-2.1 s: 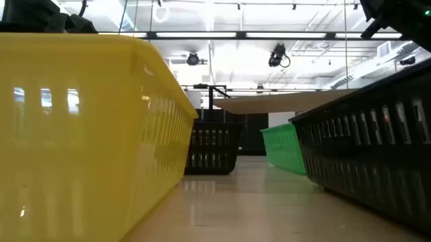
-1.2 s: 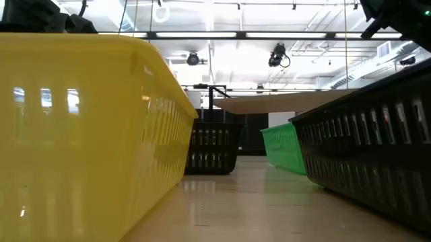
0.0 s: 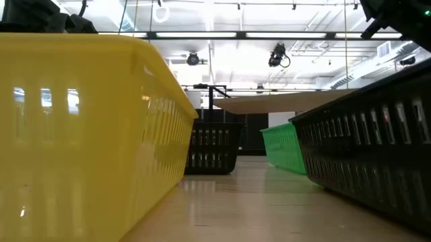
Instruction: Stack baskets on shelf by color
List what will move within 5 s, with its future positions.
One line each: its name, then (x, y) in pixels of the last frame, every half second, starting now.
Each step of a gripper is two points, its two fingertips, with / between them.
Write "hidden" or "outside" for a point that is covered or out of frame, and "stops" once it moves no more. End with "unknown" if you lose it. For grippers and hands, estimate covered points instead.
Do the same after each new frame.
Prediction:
robot's left gripper: (136, 73)/(135, 72) (136, 73)/(135, 72) (139, 60)/(138, 58) outside outside (117, 64)/(125, 56) (116, 78)/(139, 65) (128, 75)/(151, 61) (124, 73)/(149, 59) (116, 75)/(141, 62) (110, 68)/(137, 55)
robot's right gripper: outside outside outside outside outside outside outside outside (336, 15)/(335, 16) (346, 3)/(345, 4) outside

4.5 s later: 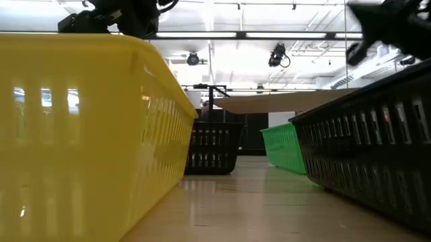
yellow plastic basket: hidden hidden hidden hidden hidden hidden hidden (172, 58) (201, 46) (227, 60) (234, 71)
robot's left gripper: (116, 75)/(141, 62) (110, 68)/(137, 55) (127, 79)/(150, 68) (112, 100)/(135, 97) (92, 130)/(119, 131) (100, 163)/(122, 167) (128, 141)/(128, 141) (196, 66)/(196, 66) (224, 40)/(224, 40) (249, 46)/(249, 46) (253, 61)/(254, 61)
robot's right gripper: (346, 3)/(345, 4) outside outside outside/(317, 18) (316, 2)/(317, 22) outside/(320, 19) outside/(321, 18) (314, 4)/(316, 24) (313, 7)/(316, 26) (316, 12)/(319, 30) (315, 18)/(319, 34)

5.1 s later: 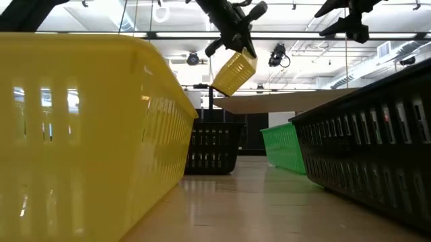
yellow plastic basket: (234, 73) (240, 76) (246, 79) (248, 80) (248, 80) (247, 81) (247, 82) (246, 84) (245, 85) stops
robot's left gripper: (253, 60)/(255, 59) (247, 66)/(257, 60) (255, 26)/(263, 9) (237, 31)/(236, 31) (237, 51)/(234, 54) (246, 65)/(240, 67) (245, 83)/(242, 87) (239, 88)/(238, 90) (233, 91)/(233, 92) (230, 90)/(229, 92) (234, 87)/(232, 89)

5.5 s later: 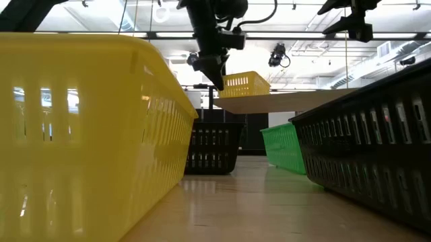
robot's left gripper: (225, 87)/(223, 92) (229, 79)/(227, 84) (249, 58)/(251, 61) (248, 72)/(249, 74) (249, 80)/(252, 83) (243, 80)/(246, 83) (242, 49)/(246, 50) (223, 25)/(229, 18) (204, 1)/outside outside outside
robot's right gripper: (317, 15)/(322, 33) (318, 14)/(322, 33) (317, 14)/(321, 32) (319, 13)/(322, 32) (319, 13)/(322, 32) (319, 13)/(322, 32) (319, 12)/(322, 31) outside/(324, 22) outside/(324, 7) outside/(346, 14) (376, 39)/(362, 59)

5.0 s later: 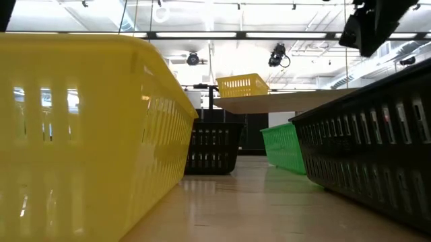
green plastic basket: (303, 148) (303, 148) (303, 148) (304, 148) (306, 118) (279, 42) (288, 40) (292, 58) (291, 73) (292, 77) (292, 79)
robot's right gripper: (376, 39)/(362, 59) (372, 81)/(355, 93) (358, 115)/(345, 121) (362, 142)/(350, 145) (349, 127)/(348, 127) outside (300, 21)/(300, 21) (292, 50)/(292, 50) (295, 66)/(295, 67) (294, 66)/(295, 67) (299, 53)/(302, 57)

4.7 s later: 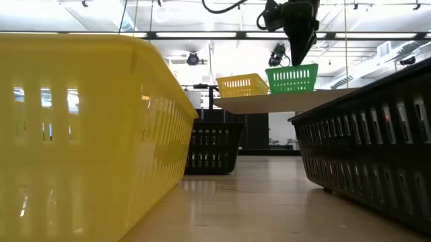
black plastic basket: hidden hidden hidden hidden hidden hidden hidden hidden (365, 26) (346, 13) (331, 6)
robot's right gripper: (294, 66)/(295, 68) (317, 28)/(318, 37) outside outside outside outside outside outside outside outside outside

